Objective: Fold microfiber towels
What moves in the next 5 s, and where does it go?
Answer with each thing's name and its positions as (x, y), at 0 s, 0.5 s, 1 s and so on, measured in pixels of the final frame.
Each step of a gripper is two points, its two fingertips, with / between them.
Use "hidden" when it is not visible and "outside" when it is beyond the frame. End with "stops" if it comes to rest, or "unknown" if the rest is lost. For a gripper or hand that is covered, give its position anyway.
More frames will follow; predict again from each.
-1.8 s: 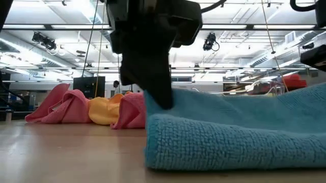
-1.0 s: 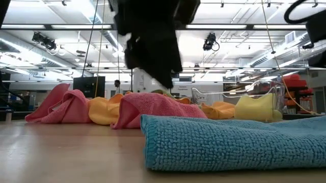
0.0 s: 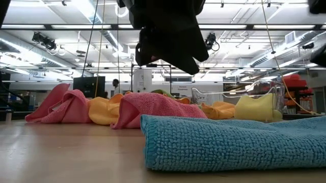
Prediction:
blue microfiber towel: (250, 142) (248, 142) (257, 146) (278, 142) (278, 142) (278, 142) (280, 143) (285, 139) (282, 109) (278, 99) (273, 103)
robot's left gripper: (197, 72)/(206, 59) (191, 74)/(200, 60) (187, 72)/(195, 57) (188, 63)/(195, 45) (210, 73)/(193, 76) (227, 114)/(195, 138) (247, 130)/(210, 159) (227, 158)/(226, 159) (247, 63)/(247, 62) (235, 76)/(236, 76) (221, 91)/(222, 91)
robot's right gripper: outside outside (301, 147)/(271, 133) (296, 68)/(267, 66) outside outside outside outside outside outside/(317, 36) outside

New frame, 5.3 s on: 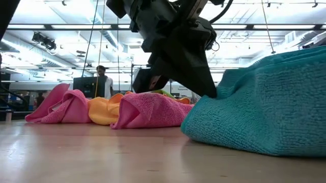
blue microfiber towel: (270, 106) (265, 106) (256, 107) (248, 110) (243, 114) (245, 119) (234, 123) (229, 122) (233, 122) (236, 123) (236, 123)
robot's left gripper: (213, 97)/(213, 97) (211, 99)/(212, 99) (209, 99)/(209, 99) (186, 93)/(189, 89) (167, 92)/(174, 83) (172, 89)/(176, 82) (195, 74)/(200, 66) (202, 98)/(208, 93) (198, 114)/(202, 113) (198, 100)/(200, 98) (195, 88)/(191, 87)
robot's right gripper: outside (290, 74)/(257, 87) (284, 77)/(276, 80) (264, 92)/(259, 93) (258, 94)/(253, 94) (252, 109)/(249, 109) (245, 118)/(242, 117) (239, 120)/(235, 119) (258, 101)/(244, 99) (285, 85)/(268, 90) outside/(293, 89)

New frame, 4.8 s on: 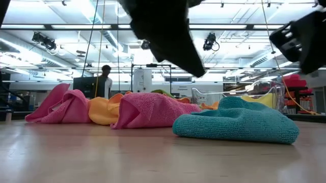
blue microfiber towel: (236, 123) (236, 123) (240, 120) (247, 114) (255, 105) (260, 98) (260, 98) (266, 99) (282, 114) (282, 134) (275, 118)
robot's left gripper: (202, 75)/(203, 74) (199, 100)/(184, 110) (198, 127)/(187, 141) (195, 137)/(195, 137) (209, 88)/(209, 87) (224, 70)/(225, 69) (229, 64)/(229, 63) (228, 65)/(230, 60) (208, 35)/(214, 15) (223, 32)/(224, 31) (196, 50)/(197, 42)
robot's right gripper: outside/(300, 73) (320, 84)/(265, 83) (325, 84)/(275, 84) (319, 72)/(269, 76) (285, 37)/(250, 56) (284, 27)/(242, 57) (294, 118)/(247, 108) (270, 115)/(253, 111) outside outside (300, 101)/(295, 103)

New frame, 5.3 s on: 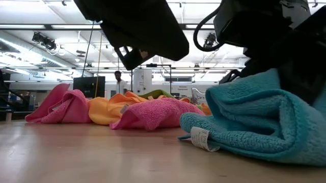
blue microfiber towel: (266, 122) (262, 116) (256, 111) (252, 110) (247, 113) (248, 114) (247, 117) (246, 118) (245, 120) (245, 121) (242, 124)
robot's left gripper: (183, 50)/(183, 48) (176, 86)/(176, 84) (179, 129)/(181, 129) (182, 131)/(183, 131) (182, 131)/(183, 131) (182, 131)/(183, 131) (180, 132)/(182, 132) (182, 131)/(183, 131) (191, 115)/(192, 115) (221, 72)/(222, 71) (208, 106)/(222, 100)
robot's right gripper: (294, 123)/(290, 124) (282, 91)/(278, 94) (271, 99)/(267, 101) (252, 100)/(241, 104) (245, 95)/(219, 103) (239, 87)/(202, 98) (222, 93)/(187, 96) (194, 95)/(173, 96) (196, 108)/(173, 106) (196, 107)/(173, 105) (196, 86)/(176, 92)

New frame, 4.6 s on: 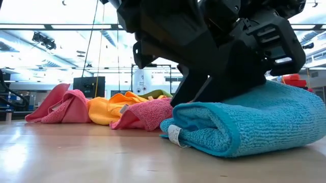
blue microfiber towel: (246, 121) (241, 124) (237, 127) (232, 130) (230, 129) (232, 129) (234, 130) (240, 118) (238, 87) (221, 73) (231, 69)
robot's left gripper: (221, 72)/(222, 71) (206, 114)/(222, 109) (195, 131)/(208, 128) (194, 132)/(207, 129) (191, 136)/(204, 132) (192, 136)/(204, 133) (192, 136)/(204, 132) (187, 97)/(197, 86) (173, 74)/(178, 64) (177, 75)/(181, 67) (176, 80)/(178, 75)
robot's right gripper: (196, 106)/(173, 106) (198, 83)/(179, 89) (227, 84)/(201, 89) (233, 125)/(214, 119) (218, 84)/(197, 90) (203, 101)/(184, 111) (216, 133)/(196, 135) (225, 132)/(223, 132) (219, 81)/(218, 82) (207, 75)/(207, 76) (225, 66)/(226, 66)

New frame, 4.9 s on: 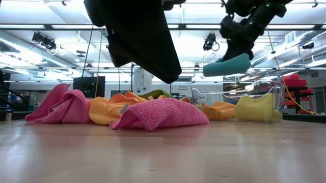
blue microfiber towel: (228, 66) (244, 82) (261, 93) (266, 95) (266, 95) (266, 95) (271, 97) stops
clear plastic bin: (238, 102) (238, 102) (242, 102) (247, 102) (249, 102) (249, 102) (251, 102) stops
yellow microfiber towel: (258, 109) (258, 109) (262, 111) (267, 112) (269, 112) (269, 112) (272, 113) stops
robot's left gripper: (174, 80)/(177, 74) (177, 82)/(179, 78) (177, 82)/(179, 78) (179, 82)/(181, 80) (179, 83)/(180, 81) (179, 83)/(180, 81) (179, 83)/(180, 81) (179, 79)/(179, 77) (114, 66)/(112, 64) (86, 53)/(86, 52) (57, 46)/(56, 45)
robot's right gripper: (222, 67)/(222, 67) (238, 79)/(239, 79) (260, 97)/(261, 97) (265, 103)/(270, 103) (257, 87)/(263, 88) (253, 74)/(259, 78) (284, 93)/(287, 93) (273, 85)/(276, 86) (220, 53)/(221, 60) (190, 86)/(191, 88) (154, 87)/(157, 85)

